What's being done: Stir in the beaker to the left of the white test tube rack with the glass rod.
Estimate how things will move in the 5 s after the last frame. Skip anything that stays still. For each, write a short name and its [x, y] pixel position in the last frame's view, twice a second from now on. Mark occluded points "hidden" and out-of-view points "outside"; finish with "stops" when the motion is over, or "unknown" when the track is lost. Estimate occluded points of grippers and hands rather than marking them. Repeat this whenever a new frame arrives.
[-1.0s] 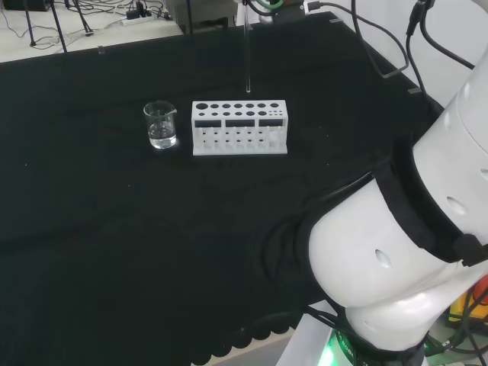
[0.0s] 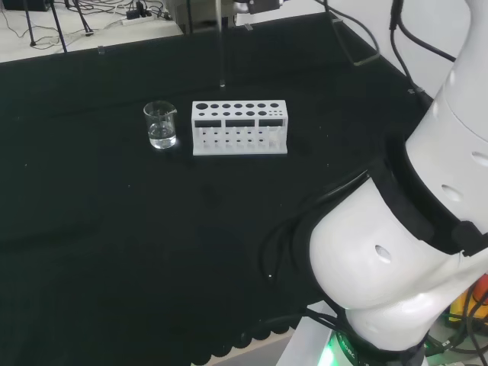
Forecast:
glass stirring rod: [220, 31] [193, 37] [172, 44] [163, 52] [154, 60] [153, 76] [159, 85] [158, 84] [153, 87] [155, 83] [160, 87]
robot's hand: outside outside [161, 0] [147, 6] [144, 16] [143, 36] [149, 47] [147, 46] [143, 48] [143, 42] [159, 50]

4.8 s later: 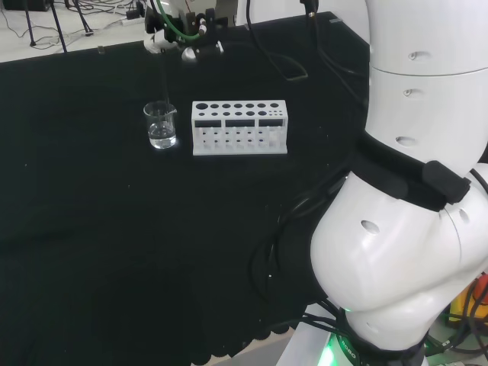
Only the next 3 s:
glass stirring rod: [165, 84] [152, 91] [155, 92] [157, 92] [160, 91] [165, 86] [168, 84]
robot's hand: [156, 45] [142, 55] [140, 50] [159, 51] [137, 54] [149, 49] [158, 47]

